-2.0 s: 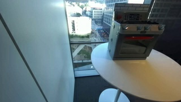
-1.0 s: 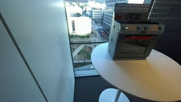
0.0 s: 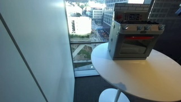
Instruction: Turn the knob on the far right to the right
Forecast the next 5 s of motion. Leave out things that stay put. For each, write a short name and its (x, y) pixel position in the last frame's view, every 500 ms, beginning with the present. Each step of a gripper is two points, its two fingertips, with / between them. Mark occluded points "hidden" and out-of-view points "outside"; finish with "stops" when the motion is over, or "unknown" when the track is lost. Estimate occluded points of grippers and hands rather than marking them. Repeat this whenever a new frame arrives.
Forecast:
gripper: outside/(177, 18) outside/(177, 10) outside/(178, 5) outside/(177, 4) outside/(178, 3) outside/(175, 5) outside/(171, 11) (176, 23)/(165, 16) (170, 26)/(160, 19) (167, 26)/(157, 20) (164, 27)/(155, 20)

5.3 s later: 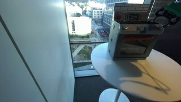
gripper: (163, 27)/(154, 20) (162, 27)/(156, 23) (162, 27)/(159, 25) (162, 27)/(159, 25) (162, 27)/(159, 25) (162, 28)/(160, 25) (162, 28)/(161, 25) (162, 28)/(161, 25) (162, 28)/(161, 24) (164, 26)/(162, 16) (164, 23)/(162, 13)

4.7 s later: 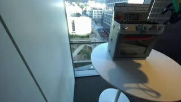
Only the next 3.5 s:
gripper: (164, 24)/(162, 14) (165, 23)/(162, 13) (171, 23)/(165, 13) (180, 25)/(170, 16) outside/(177, 19) outside outside outside

